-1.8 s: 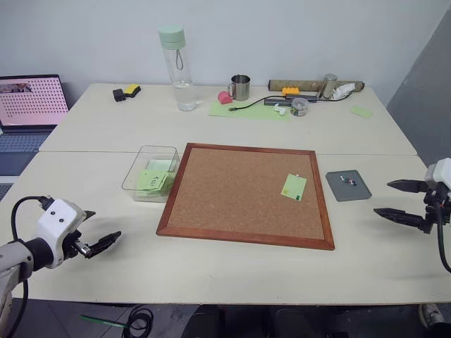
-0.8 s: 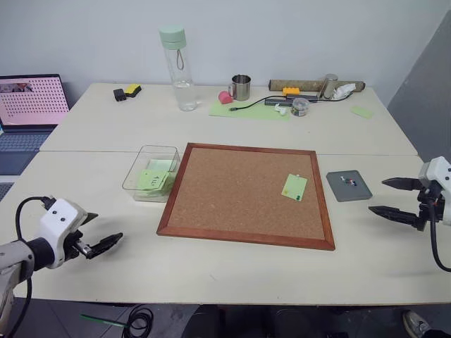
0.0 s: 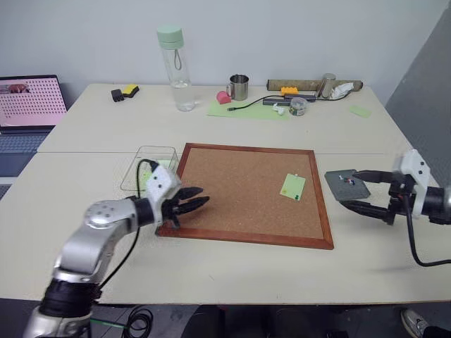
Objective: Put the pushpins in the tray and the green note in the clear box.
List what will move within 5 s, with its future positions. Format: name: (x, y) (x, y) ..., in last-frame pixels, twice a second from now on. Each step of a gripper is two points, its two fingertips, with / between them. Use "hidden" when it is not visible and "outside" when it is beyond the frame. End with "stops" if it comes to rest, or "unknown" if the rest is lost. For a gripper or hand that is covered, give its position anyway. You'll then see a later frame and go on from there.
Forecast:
white pushpin: (297, 176) (297, 176) (297, 176) (297, 176) (299, 171) (319, 170) (342, 179) (342, 178) hidden hidden hidden
left gripper: (203, 189)/(209, 198) (227, 191)/(230, 195) (234, 190)/(236, 193) stops
right gripper: (352, 175)/(339, 202) (322, 167)/(307, 187) (306, 167)/(293, 180) (298, 171)/(293, 177) (298, 169)/(297, 171) (320, 170)/(318, 173) (347, 181)/(342, 189) (331, 183)/(320, 198) (298, 186)/(289, 200) (296, 184)/(291, 193) (294, 183)/(292, 186)

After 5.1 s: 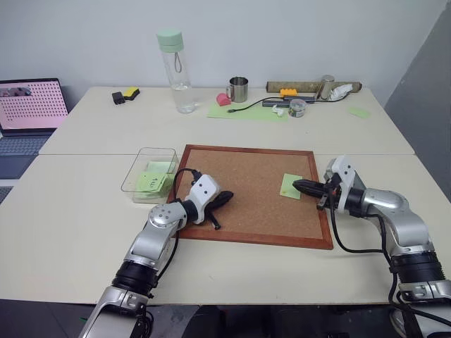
right gripper: (294, 182)/(292, 184) (328, 179)/(327, 182) (351, 174)/(339, 185) (357, 168)/(337, 185) (318, 174)/(302, 195) (290, 181)/(278, 198) (286, 184)/(278, 194) (286, 183)/(278, 193) (287, 181)/(278, 193) (285, 183)/(277, 193) (282, 187)/(278, 191)

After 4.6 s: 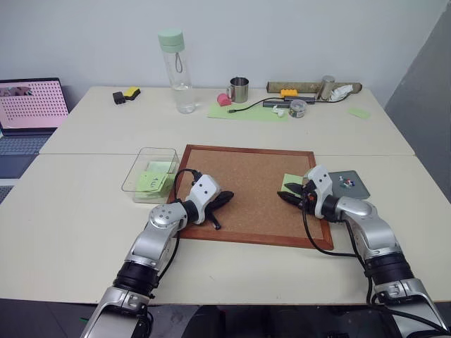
green note: (291, 186) (292, 185) (287, 171) (279, 174) (272, 177) (268, 179) (264, 181) (260, 175) (256, 170) (218, 149) (161, 157)
left gripper: (232, 192)/(234, 194) (232, 192)/(234, 194) (232, 192)/(234, 194) (250, 180)/(261, 185) (260, 176)/(272, 180) (260, 178)/(268, 181) (261, 179)/(264, 182) (259, 173)/(261, 175) (255, 168)/(257, 170) (216, 146)/(219, 149) (156, 150)/(164, 153)
right gripper: (284, 184)/(277, 193) (281, 188)/(279, 190) (276, 180)/(274, 182) (271, 188)/(269, 191) (267, 193)/(266, 197) (266, 193)/(265, 197) (265, 194)/(265, 197) (314, 184)/(314, 187) (349, 174)/(338, 184) (324, 150)/(312, 175) (297, 141)/(289, 171)

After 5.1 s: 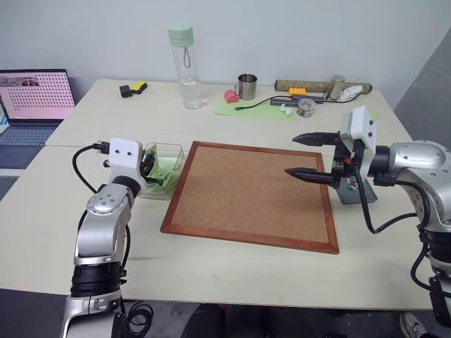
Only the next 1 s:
left gripper: (144, 151)/(153, 154) (130, 149)/(164, 150) (79, 165)/(106, 186)
right gripper: (292, 139)/(285, 170) (297, 142)/(289, 173) (357, 166)/(348, 194)

